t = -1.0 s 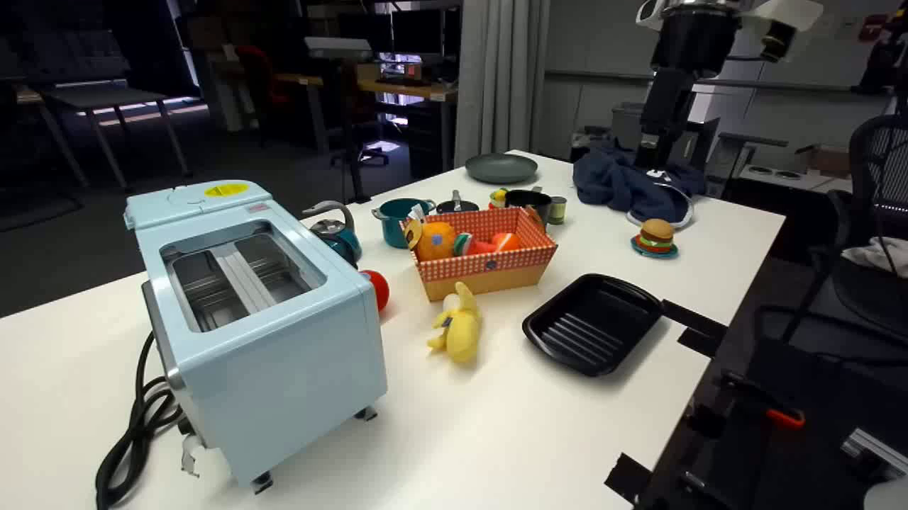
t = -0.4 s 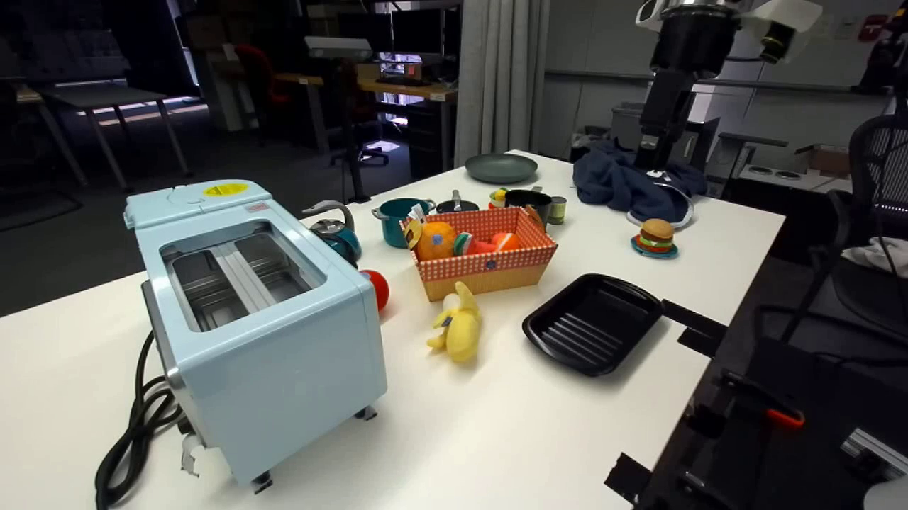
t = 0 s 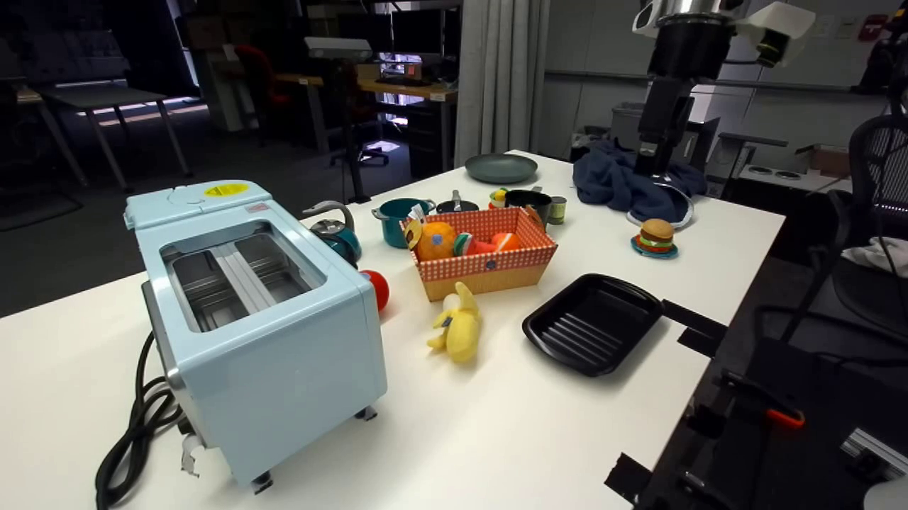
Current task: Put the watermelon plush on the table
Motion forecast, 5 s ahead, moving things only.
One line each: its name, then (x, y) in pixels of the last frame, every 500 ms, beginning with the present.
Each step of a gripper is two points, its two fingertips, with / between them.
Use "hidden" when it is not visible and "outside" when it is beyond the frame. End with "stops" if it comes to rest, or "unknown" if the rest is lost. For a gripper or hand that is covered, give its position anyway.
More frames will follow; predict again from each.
watermelon slice plush: (478, 249) (478, 249) (478, 249) (478, 249) (479, 249) (479, 248) (480, 248) (501, 220) (523, 192) (545, 169) (570, 211)
robot gripper: (643, 174)/(657, 171) (575, 185)/(600, 177) (515, 194)/(552, 194) (470, 213)/(516, 211) (467, 222)/(503, 222) (467, 232)/(491, 233) (467, 241)/(480, 244) (491, 213)/(504, 216) (515, 186)/(528, 188) (539, 163)/(552, 164) (563, 205)/(577, 208)

